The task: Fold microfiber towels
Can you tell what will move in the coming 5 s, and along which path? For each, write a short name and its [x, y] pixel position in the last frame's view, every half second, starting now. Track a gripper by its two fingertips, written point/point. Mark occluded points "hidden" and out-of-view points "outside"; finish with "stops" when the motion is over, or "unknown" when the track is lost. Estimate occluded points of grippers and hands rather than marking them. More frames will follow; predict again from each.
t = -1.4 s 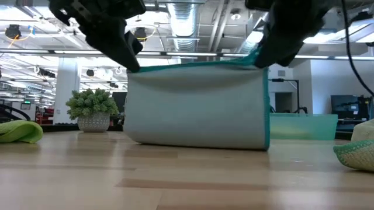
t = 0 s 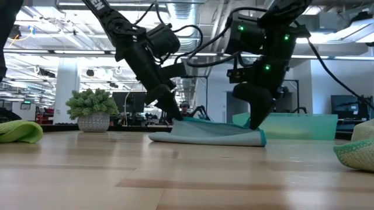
gray towel with teal trim: [208, 134] [208, 135] [209, 137] [208, 137] [206, 138] [200, 138] [200, 138] [200, 139] [196, 138] stops
robot's left gripper: [181, 119]/[181, 119] [177, 108]/[176, 110] [171, 119]/[168, 119] [183, 118]/[183, 118] [163, 139]/[163, 139] [156, 93]/[156, 93] [149, 128]/[149, 128] [146, 134]/[146, 134] [152, 138]/[152, 138] [161, 105]/[161, 105] [181, 138]/[181, 138]
robot's right gripper: [253, 128]/[253, 128] [253, 129]/[255, 127] [251, 99]/[255, 99] [240, 133]/[240, 134] [247, 135]/[247, 135] [241, 107]/[241, 107] [208, 127]/[208, 127] [203, 127]/[203, 126] [206, 136]/[206, 136] [213, 96]/[213, 96] [238, 66]/[238, 67]

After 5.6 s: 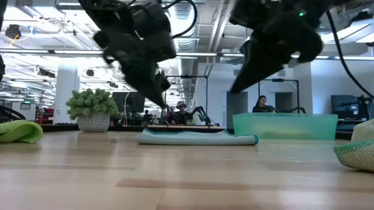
gray towel with teal trim: [197, 138] [197, 138] [197, 138] [197, 138] [198, 138] [201, 131] [217, 105] [248, 76] [260, 81] [267, 95] [271, 106]
robot's left gripper: [165, 108]/[165, 108] [149, 125]/[135, 131] [146, 148]/[132, 155] [142, 150]/[133, 155] [138, 154]/[134, 157] [144, 135]/[144, 135] [175, 75]/[175, 75] [230, 41]/[230, 41] [257, 49]/[257, 49] [246, 93]/[246, 93] [247, 77]/[247, 77]
robot's right gripper: [232, 91]/[232, 91] [239, 127]/[231, 120] [249, 139]/[237, 127] [249, 147]/[239, 138] [252, 152]/[248, 148] [254, 139]/[253, 139] [255, 71]/[255, 71] [278, 48]/[278, 48] [292, 41]/[292, 41] [294, 80]/[294, 80] [284, 72]/[284, 72]

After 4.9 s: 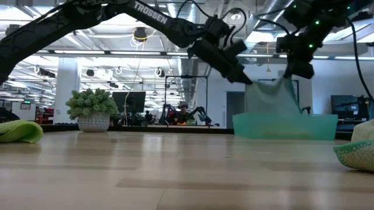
gray towel with teal trim: [272, 106] [266, 105] [263, 106] [263, 109] [272, 114] [279, 121] [286, 126] [290, 127] stops
robot's left gripper: [250, 83]/[250, 83] [241, 60]/[241, 60] [234, 72]/[234, 72] [236, 85]/[236, 85] [246, 88]/[246, 88] [248, 113]/[248, 113] [249, 116]/[249, 116] [251, 114]/[251, 114] [253, 108]/[253, 112] [229, 91]/[229, 93] [190, 68]/[190, 67]
robot's right gripper: [286, 77]/[286, 77] [281, 63]/[281, 63] [279, 71]/[279, 71] [285, 86]/[285, 86] [298, 84]/[298, 84] [308, 106]/[308, 106] [314, 113]/[313, 113] [319, 114]/[319, 114] [324, 111]/[318, 109] [300, 96]/[300, 93] [290, 94]/[290, 93]

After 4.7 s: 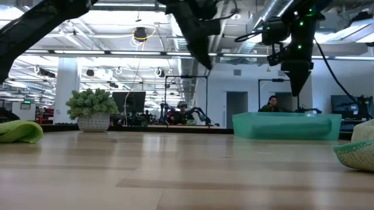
lime green towel: [16, 132] [16, 132] [16, 132] [16, 132] [17, 132] [50, 112] [199, 64] [161, 128] stops
robot's left gripper: [211, 71]/[211, 70] [168, 70]/[168, 70] [95, 75]/[95, 75] [42, 113]/[27, 110] [36, 142]/[16, 148] [111, 88]/[111, 88] outside [115, 75]/[115, 75] [115, 80]/[115, 80] [114, 81]/[114, 81] [112, 83]/[112, 83]
robot's right gripper: [295, 96]/[297, 94] [285, 91]/[285, 91] [240, 53]/[240, 53] [224, 72]/[224, 73] [230, 73]/[230, 74] [230, 76]/[230, 77] [253, 77]/[252, 78] [238, 66]/[240, 71] [177, 68]/[194, 96] [168, 120]/[172, 105] [183, 147]/[186, 134]

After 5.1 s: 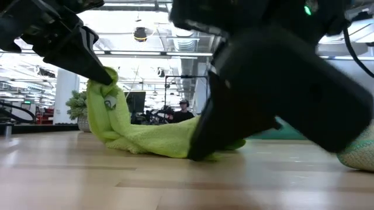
lime green towel: [160, 130] [157, 106] [154, 82] [155, 86] [157, 107] [160, 129] [157, 133] stops
robot's left gripper: [111, 83]/[111, 83] [105, 84]/[105, 84] [95, 5]/[95, 5] outside outside [93, 85]/[93, 85] [80, 98]/[47, 109] [74, 100]/[33, 117] [69, 97]/[29, 117] [70, 99]/[32, 119] [67, 100]/[50, 109]
robot's right gripper: [192, 154]/[194, 141] [215, 169]/[215, 168] [206, 10]/[206, 10] outside [262, 10]/[262, 10] [259, 91]/[259, 91] [256, 92]/[256, 92] [255, 93]/[255, 93] [252, 94]/[251, 93] stops

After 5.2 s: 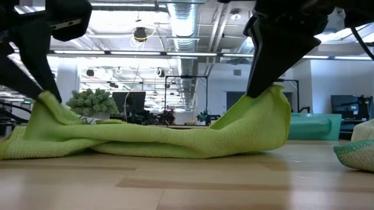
lime green towel: [156, 132] [163, 95] [156, 64] [136, 61] [136, 120] [137, 122] [164, 126] [146, 133] [147, 142] [147, 146] [145, 145]
robot's left gripper: [58, 103]/[54, 106] outside [100, 14]/[100, 14] outside [48, 31]/[48, 31] [45, 8]/[45, 8] outside [86, 74]/[86, 74] [90, 104]/[89, 103] [99, 87]/[99, 86] [83, 140]/[83, 140]
robot's right gripper: [252, 95]/[252, 94] [249, 5]/[248, 5] [218, 25]/[218, 25] [192, 9]/[192, 9] [239, 123]/[239, 123] [232, 108]/[232, 108] [282, 108]/[282, 108] [242, 113]/[242, 113] [238, 127]/[239, 125] [241, 76]/[242, 80] [243, 145]/[243, 144]

